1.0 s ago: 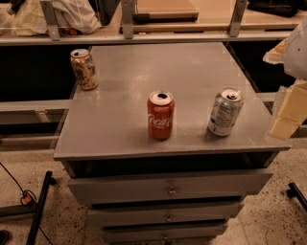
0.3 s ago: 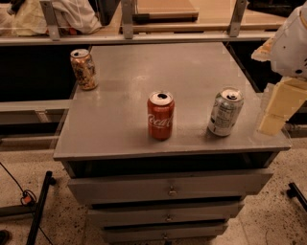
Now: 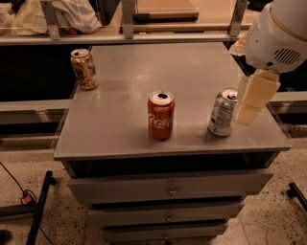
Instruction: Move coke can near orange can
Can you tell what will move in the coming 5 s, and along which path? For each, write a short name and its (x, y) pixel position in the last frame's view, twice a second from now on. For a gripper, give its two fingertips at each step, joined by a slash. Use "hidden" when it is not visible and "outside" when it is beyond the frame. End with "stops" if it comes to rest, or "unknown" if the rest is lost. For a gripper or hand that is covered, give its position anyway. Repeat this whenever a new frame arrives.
red Coca-Cola can: (161, 116) (161, 116) (161, 116) (161, 116) (161, 116) (154, 119) (147, 116) (138, 100) (131, 81) (126, 74) (120, 68)
robot gripper with yellow fingers: (239, 126)/(231, 52) (210, 120)/(201, 52) (189, 123)/(177, 63) (176, 132)/(166, 80) (160, 135)/(154, 93) (145, 124)/(145, 97) (136, 118)/(137, 95) (125, 101)/(127, 80) (116, 79)/(119, 60) (110, 68)/(114, 51) (103, 59)/(110, 46)

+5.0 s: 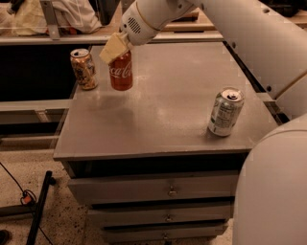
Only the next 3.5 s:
red Coca-Cola can: (120, 68) (119, 69) (113, 72) (104, 77) (102, 79) stops
robot gripper with yellow fingers: (103, 59)/(110, 46) (102, 60)/(109, 47) (96, 64)/(103, 51) (88, 70)/(95, 55) (85, 73)/(93, 57) (85, 75)/(93, 58) (81, 76)/(93, 52) (89, 68)/(100, 40)

